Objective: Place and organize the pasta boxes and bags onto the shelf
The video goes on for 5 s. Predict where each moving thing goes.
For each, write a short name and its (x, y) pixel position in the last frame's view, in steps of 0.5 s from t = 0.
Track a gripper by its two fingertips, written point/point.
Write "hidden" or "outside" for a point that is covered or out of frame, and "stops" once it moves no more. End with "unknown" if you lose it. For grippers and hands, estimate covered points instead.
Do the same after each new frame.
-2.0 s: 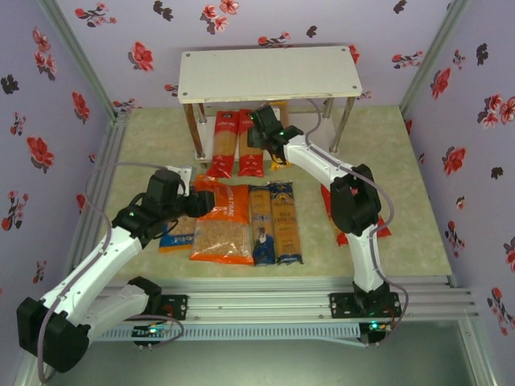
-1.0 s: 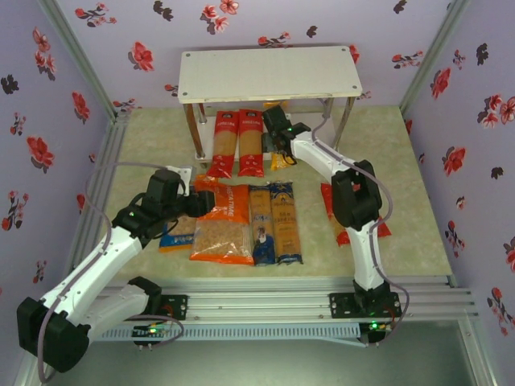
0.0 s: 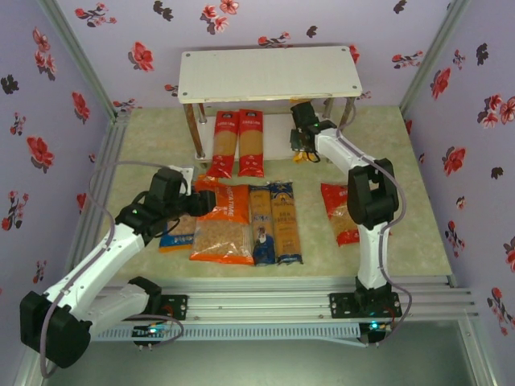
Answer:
yellow spaghetti pack: (302, 129) (310, 130) (317, 129) (318, 131) stops
robot's left gripper: (196, 196)/(213, 196) (197, 196)/(213, 197) (198, 197)/(214, 197) (212, 208)/(228, 209) (215, 210)/(231, 213) (248, 229)/(267, 236) (246, 232)/(271, 239) (253, 230)/(275, 235) (259, 230)/(270, 233) (260, 232)/(270, 234) (256, 238)/(265, 240)
robot's right gripper: (301, 144)/(307, 145) (312, 145)/(319, 146) (318, 145)/(326, 145) (311, 146)/(330, 147) (321, 146)/(342, 150) (322, 173)/(346, 176) (321, 183)/(345, 187) stops

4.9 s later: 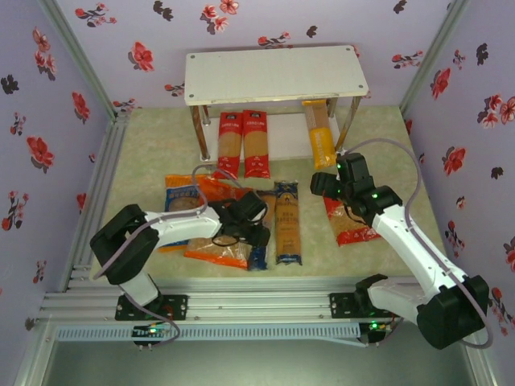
blue spaghetti pack: (262, 229) (267, 227) (273, 226) (280, 225) (282, 227) (283, 231) (286, 229) (283, 220) (285, 193) (292, 154) (287, 150)
robot's left gripper: (257, 237)/(266, 240) (264, 237)/(271, 240) (270, 229)/(275, 231) (271, 226)/(276, 228) (272, 233)/(285, 239) (274, 240)/(286, 246) (281, 241)/(284, 243) (276, 235)/(281, 236) (281, 212)/(285, 213) (291, 167)/(295, 166) (286, 165)/(290, 164)

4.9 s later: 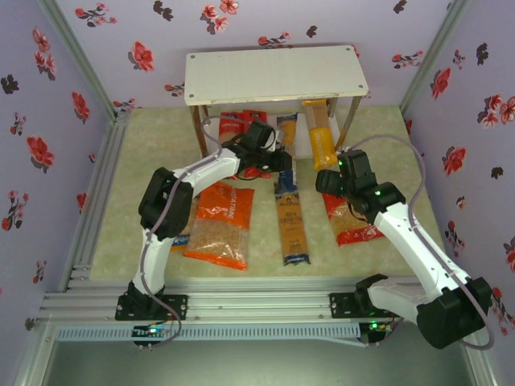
blue spaghetti pack: (286, 153) (288, 141) (284, 139) (279, 137) (281, 136) stops
robot's left gripper: (286, 165)/(290, 164) (287, 152)/(291, 151) (281, 144)/(285, 143) (277, 147)/(284, 146) (274, 144)/(284, 142) (276, 138)/(287, 135) (274, 141)/(285, 139) (261, 153)/(273, 155) (205, 183)/(223, 184) (205, 184)/(222, 185) (199, 186)/(215, 186)
robot's right gripper: (324, 179)/(349, 183) (321, 178)/(347, 182) (320, 179)/(345, 183) (321, 178)/(346, 182) (321, 178)/(346, 182) (321, 178)/(346, 182) (318, 177)/(342, 182) (306, 196)/(330, 199) (286, 226)/(309, 226) (278, 232)/(304, 232) (281, 232)/(304, 232)

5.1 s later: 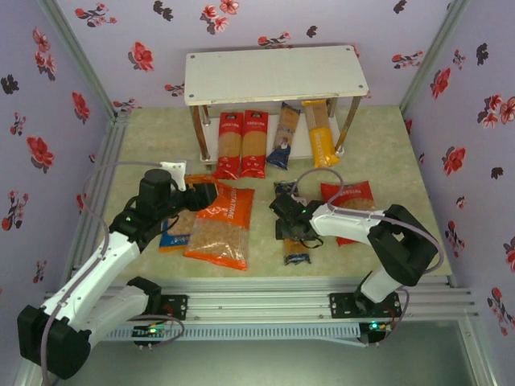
spaghetti pack with navy ends: (291, 223) (295, 222) (305, 215) (313, 183) (310, 152) (306, 136) (303, 133) (299, 130) (296, 131) (298, 133) (299, 134)
robot's left gripper: (198, 186)/(215, 186) (200, 185)/(215, 185) (199, 185)/(214, 184) (200, 182)/(215, 181) (198, 182)/(214, 181) (194, 181)/(209, 180) (192, 182)/(207, 181) (190, 183)/(205, 181) stops
robot's right gripper: (283, 232)/(303, 232) (293, 230)/(295, 230) (307, 232)/(312, 232) (312, 180)/(317, 180) (306, 152)/(311, 152) (304, 148)/(308, 148) (301, 143)/(305, 143) (295, 141)/(299, 141) (295, 141)/(299, 141) (299, 140)/(305, 140) (293, 139)/(309, 140)

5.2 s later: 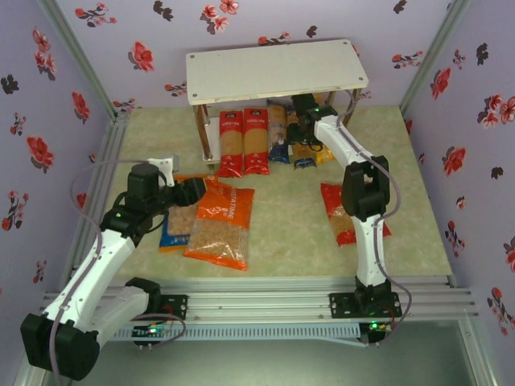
orange pasta bag: (221, 224) (221, 224) (221, 224) (221, 224) (234, 223) (254, 222) (271, 222) (288, 221) (294, 221) stops
blue and orange pasta bag: (190, 212) (190, 212) (190, 212) (190, 212) (190, 212) (190, 212) (190, 212) (190, 212) (190, 212) (200, 213) (210, 215)
robot's left gripper: (187, 184)/(203, 182) (185, 190)/(198, 188) (186, 212)/(196, 210) (185, 211)/(195, 210) (185, 212)/(195, 210) (185, 212)/(196, 210) (167, 209)/(183, 204) (155, 220)/(171, 209) (161, 215)/(176, 204) (178, 210)/(190, 203) (185, 222)/(197, 214)
robot's right gripper: (294, 140)/(312, 140) (304, 144)/(324, 145) (260, 230)/(277, 230) (231, 239)/(247, 240) (240, 235)/(241, 235) (280, 228)/(280, 228) (310, 227)/(315, 227) (309, 203)/(333, 204) (334, 190)/(360, 196) (345, 185)/(370, 195) (353, 193)/(375, 207)

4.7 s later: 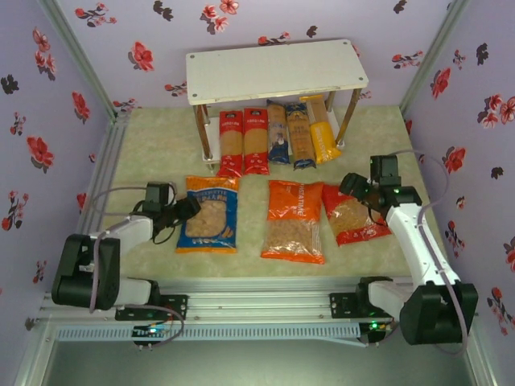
orange pasta bag: (294, 221) (294, 221) (293, 221) (290, 221) (282, 222) stops
red short pasta bag: (353, 212) (353, 212) (348, 212) (336, 210) (328, 210) (326, 211) (326, 211) (326, 211) (325, 210) (324, 208) (337, 212)
robot's left gripper: (185, 214)/(197, 206) (184, 224)/(198, 215) (178, 217)/(193, 210) (176, 213)/(192, 207) (178, 213)/(194, 207) (192, 215)/(208, 211) (216, 215)/(232, 214) (220, 211)/(237, 210) (222, 208)/(238, 208) (224, 208)/(238, 207) (225, 204)/(239, 203)
robot's right gripper: (348, 186)/(371, 198) (354, 200)/(375, 215) (345, 201)/(362, 214) (327, 203)/(345, 213) (315, 208)/(336, 216) (325, 207)/(348, 215) (319, 212)/(345, 215) (314, 211)/(340, 213) (317, 212)/(329, 212) (323, 210)/(325, 210) (340, 212)/(342, 212)

